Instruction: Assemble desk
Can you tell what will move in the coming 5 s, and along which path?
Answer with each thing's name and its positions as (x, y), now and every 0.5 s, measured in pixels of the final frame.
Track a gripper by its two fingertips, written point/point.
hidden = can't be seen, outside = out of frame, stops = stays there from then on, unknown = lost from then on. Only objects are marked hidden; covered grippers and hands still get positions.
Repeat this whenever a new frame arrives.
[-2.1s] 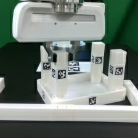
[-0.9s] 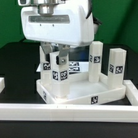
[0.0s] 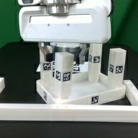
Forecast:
white desk leg: (63, 76) (63, 76) (63, 76) (62, 76) (61, 76) (60, 76) (61, 77) (64, 77) (66, 77) (68, 78) (68, 78)
white desk leg: (95, 62) (95, 62) (95, 62) (95, 62) (95, 62) (95, 62) (94, 61) (93, 61) (92, 61) stops
gripper: (51, 61)/(76, 63) (48, 62)/(77, 62) (48, 63)/(76, 62) (52, 63)/(70, 62) (55, 63)/(67, 63) (54, 63)/(67, 63) (55, 63)/(65, 65) (60, 63)/(66, 66) (57, 62)/(74, 67) (56, 63)/(82, 66) (56, 64)/(85, 65)

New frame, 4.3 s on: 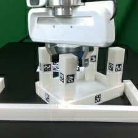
white desk leg: (68, 78) (68, 78) (68, 78) (68, 78) (67, 78) (62, 77) (63, 78) (64, 78) (64, 78) (66, 78) (67, 78)
white desk top: (80, 89) (80, 89) (80, 89) (80, 90) (82, 90) (83, 91) (82, 90) stops
white desk leg: (46, 68) (46, 68) (46, 68) (46, 68) (47, 68) (49, 67) (48, 68) stops
white desk leg: (91, 61) (91, 61) (91, 61) (93, 61) (95, 62) (99, 62) (96, 62) (93, 61) stops
white desk leg: (115, 67) (115, 67) (115, 67) (116, 68) (118, 69) (119, 70) (118, 69) (117, 68) stops
gripper: (57, 62)/(80, 66) (56, 64)/(85, 65) (55, 65)/(83, 64) (56, 66)/(77, 64) (61, 65)/(73, 65) (55, 65)/(67, 66) (57, 64)/(66, 67) (60, 64)/(67, 67) (55, 64)/(76, 68) (55, 64)/(83, 66) (53, 65)/(81, 65)

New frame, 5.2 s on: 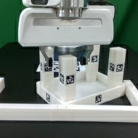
white desk leg: (67, 78) (66, 78) (65, 78) (62, 78) (62, 79) (64, 79) (65, 79) (65, 79) (65, 79) stops
white desk top: (81, 89) (82, 90) (83, 91) (83, 91) (82, 91) stops
white desk leg: (93, 61) (95, 62) (98, 62) (100, 63) (98, 62) (97, 62) stops
white desk leg: (117, 68) (118, 69) (120, 70) (120, 71) (120, 70) (119, 69) stops
gripper: (52, 66)/(81, 64) (57, 66)/(75, 64) (59, 65)/(72, 65) (55, 65)/(68, 66) (58, 65)/(67, 67) (60, 64)/(68, 68) (57, 63)/(76, 69) (54, 64)/(80, 67) (51, 65)/(80, 66) (54, 67)/(81, 66) (61, 66)/(73, 66)

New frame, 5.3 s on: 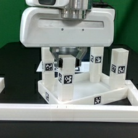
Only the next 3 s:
white desk leg: (67, 78) (67, 78) (68, 78) (68, 78) (63, 78) (60, 78) (60, 78)
white desk top: (82, 91) (82, 90) (82, 89) (82, 90) (84, 91) (87, 93) (87, 93)
white desk leg: (48, 67) (48, 68) (48, 68) (48, 68) (49, 67) (53, 67) (53, 67)
white desk leg: (97, 62) (95, 61) (94, 61) (94, 61) (100, 63) (108, 66) (108, 66)
white desk leg: (119, 69) (118, 68) (118, 68) (118, 68) (120, 71) (124, 75) (124, 75)
gripper: (61, 66)/(73, 66) (59, 66)/(72, 67) (61, 66)/(73, 67) (62, 66)/(71, 68) (58, 65)/(61, 68) (56, 65)/(57, 68) (64, 58)/(68, 64)

